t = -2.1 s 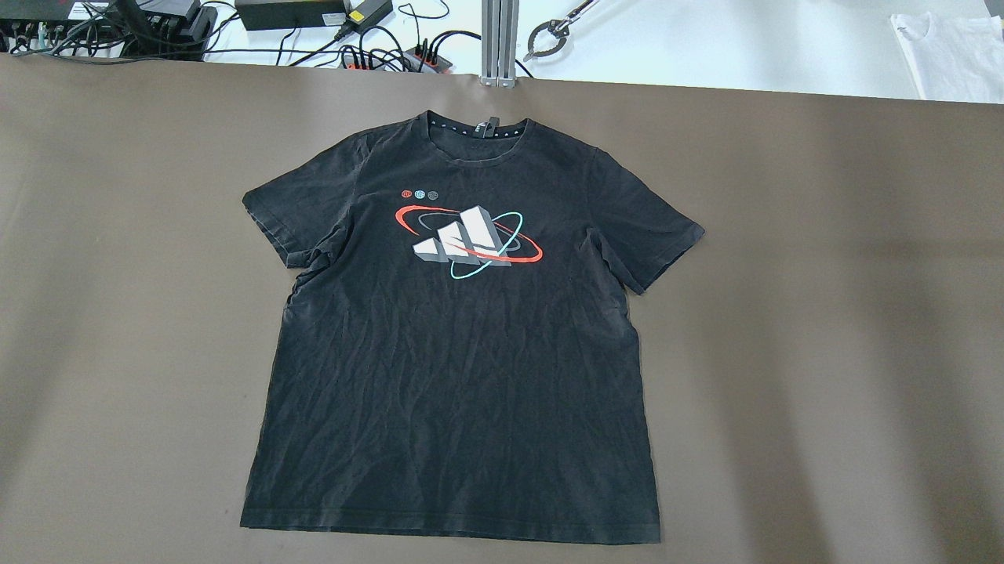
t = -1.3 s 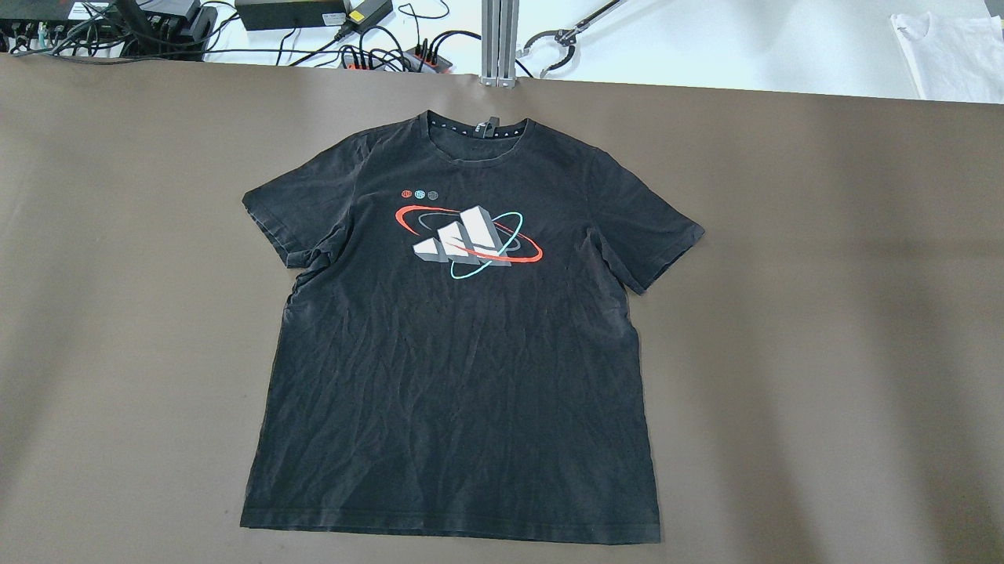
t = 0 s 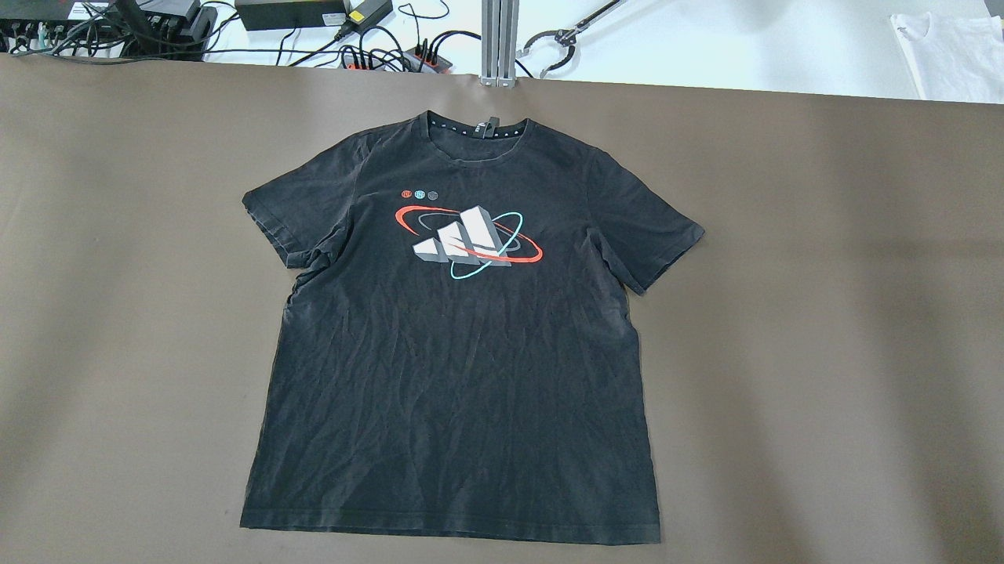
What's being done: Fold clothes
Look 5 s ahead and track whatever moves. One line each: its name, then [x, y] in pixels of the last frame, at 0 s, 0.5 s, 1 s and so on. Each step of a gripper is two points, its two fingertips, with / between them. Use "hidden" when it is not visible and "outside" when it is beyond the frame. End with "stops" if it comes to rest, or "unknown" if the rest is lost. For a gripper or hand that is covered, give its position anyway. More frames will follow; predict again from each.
robot's left gripper: outside outside [39, 83]/[98, 111] [152, 136]/[201, 154] [206, 171]/[252, 185] [230, 188]/[262, 198] [236, 196]/[256, 203] [246, 201]/[246, 201] [254, 197]/[254, 197] [299, 175]/[299, 175] [370, 162]/[370, 162]
robot's right gripper: outside outside [839, 198]/[900, 187] [735, 199]/[787, 202] [714, 210]/[765, 213] stops

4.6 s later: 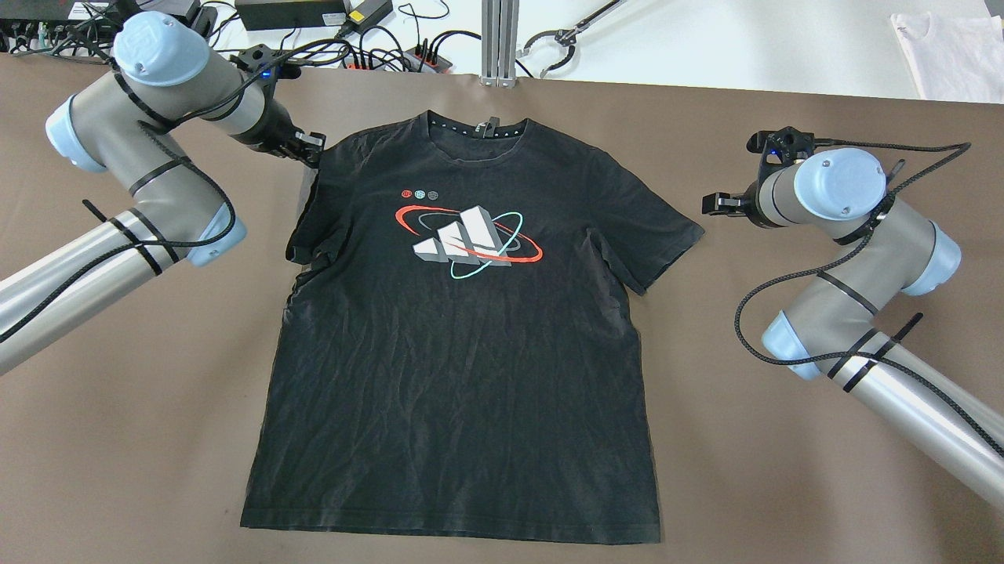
robot's left gripper: [316, 164]/[316, 164] [391, 170]/[391, 170] [431, 192]/[431, 192] [440, 193]/[447, 193] [424, 192]/[466, 191] [416, 193]/[468, 192] [415, 193]/[467, 192] [415, 192]/[466, 191] [380, 164]/[431, 166] [346, 154]/[396, 157] [340, 156]/[390, 160]
robot's right gripper: [713, 211]/[763, 214] [713, 211]/[763, 214] [712, 211]/[763, 214] [712, 211]/[762, 214] [698, 207]/[747, 212] [682, 220]/[725, 228] [688, 224]/[708, 228] [683, 215]/[684, 215] [643, 184]/[644, 184] [578, 170]/[579, 170] [511, 191]/[512, 191]

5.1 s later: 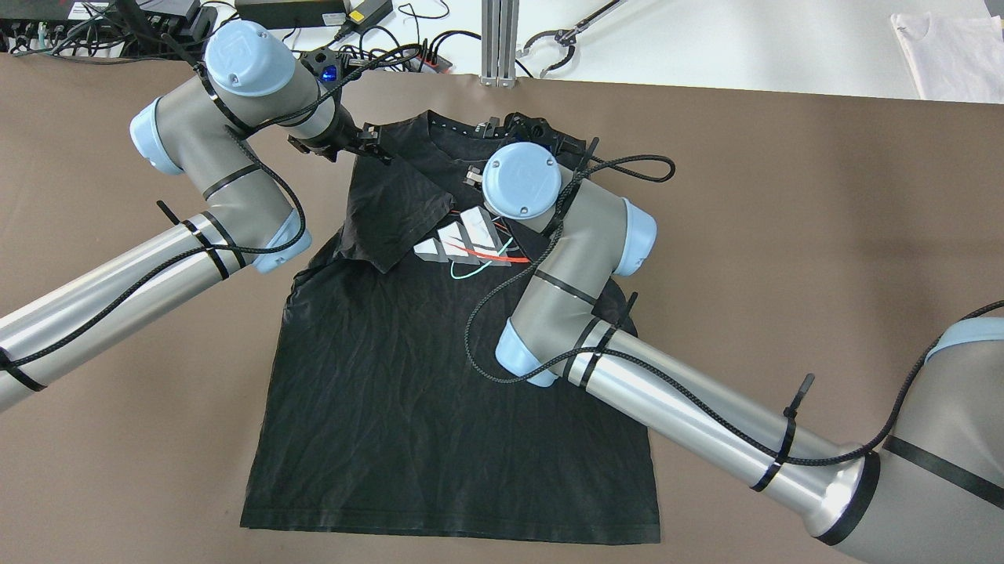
robot's left gripper: [339, 157]/[389, 161] [338, 158]/[388, 161] [341, 157]/[391, 158] [312, 198]/[363, 191] [301, 282]/[352, 266] [280, 390]/[332, 369] [241, 487]/[298, 473] [223, 515]/[281, 511] [231, 510]/[274, 509] [240, 511]/[270, 511] [244, 511]/[267, 512]
robot's right gripper: [501, 197]/[501, 198] [489, 210]/[504, 216] [510, 217]/[559, 230] [571, 256]/[624, 266] [596, 322]/[649, 338] [605, 409]/[655, 435] [607, 504]/[665, 527] [612, 529]/[673, 546] stops

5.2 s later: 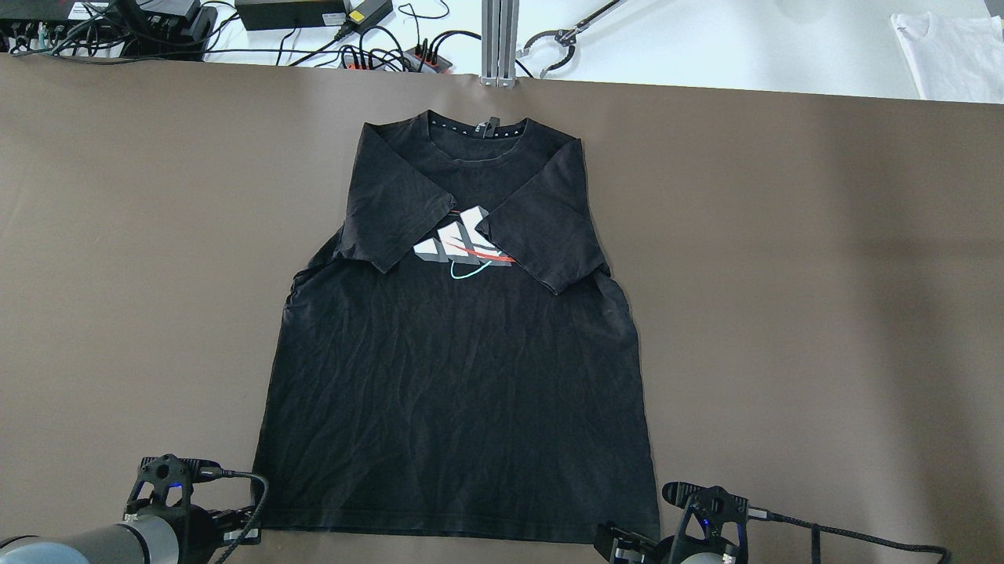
black printed T-shirt: [458, 342] [458, 342] [458, 342] [458, 342] [458, 342] [459, 338] [461, 335] [463, 331] [471, 373] [462, 410] [463, 404]
robot's left gripper: [254, 512]/[258, 512] [256, 512]/[257, 512] [256, 512]/[258, 512] [258, 512]/[259, 512] [258, 512]/[260, 512] [259, 510]/[260, 510] [252, 498]/[253, 498] [252, 443]/[254, 443] [260, 489]/[262, 489] outside [243, 514]/[244, 514]
robot's right gripper: [610, 530]/[671, 547] [616, 536]/[678, 545] [620, 536]/[676, 544] [632, 536]/[672, 541] [635, 536]/[670, 539] [649, 534]/[649, 534] [646, 508]/[647, 508] [678, 461]/[679, 461] [692, 539]/[693, 539] outside outside

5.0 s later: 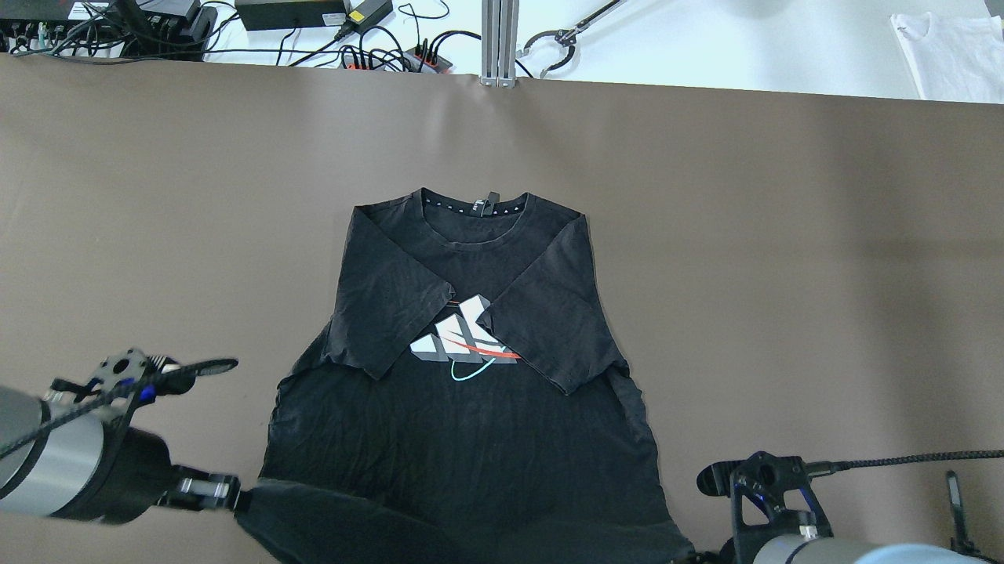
black printed T-shirt: [463, 404] [467, 357] [467, 329] [463, 302] [458, 274] stops
robot's left gripper: [243, 515]/[244, 515] [286, 332]/[288, 332] [299, 226]/[300, 226] [296, 151]/[297, 151] [299, 141]/[300, 141] [307, 157]/[309, 157] [268, 171]/[303, 176] [220, 267]/[265, 278] [258, 332]/[289, 340] [262, 337]/[288, 344] [280, 337]/[282, 338]
robot's right gripper: outside [677, 415]/[678, 416] [662, 293]/[663, 293] [662, 216]/[663, 217] [648, 201]/[649, 201] [646, 205]/[648, 205] [629, 211]/[672, 217] [633, 227]/[685, 234] stops

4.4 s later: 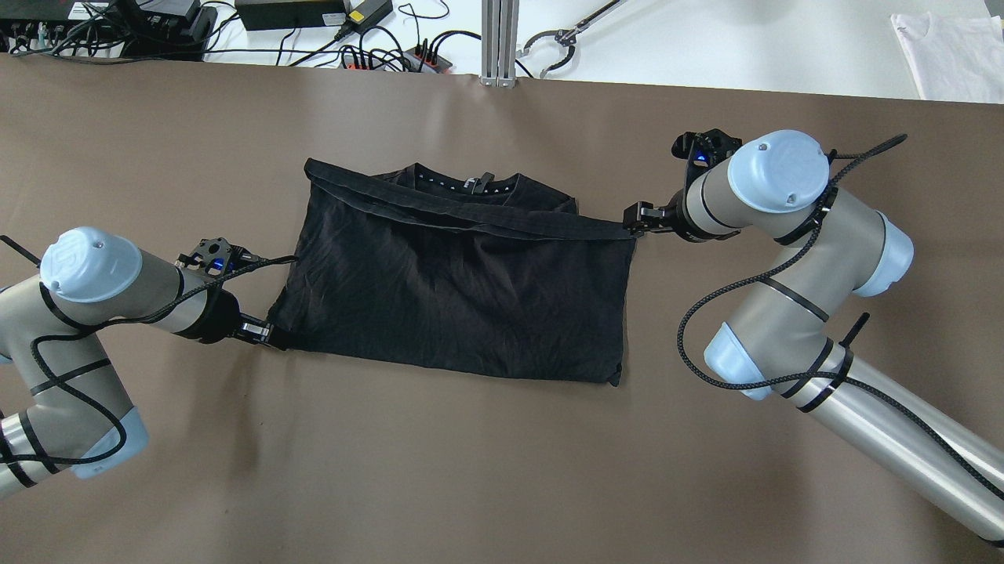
black printed T-shirt: [458, 277] [456, 274] [452, 269] [435, 249] [429, 229] stops
robot's left gripper: [260, 337]/[287, 344] [280, 338]/[282, 338] [260, 305]/[262, 305] [258, 209]/[259, 210] [296, 137]/[297, 138] [299, 116]/[312, 122] [259, 75]/[304, 95] stops
robot's right gripper: [634, 231]/[686, 237] [636, 232]/[688, 239] [637, 233]/[689, 239] [636, 234]/[689, 240] [636, 233]/[688, 239] [633, 230]/[685, 236] [598, 210]/[645, 227] [562, 230]/[597, 259] [543, 258]/[564, 277] [545, 264]/[557, 274] [552, 263]/[554, 264]

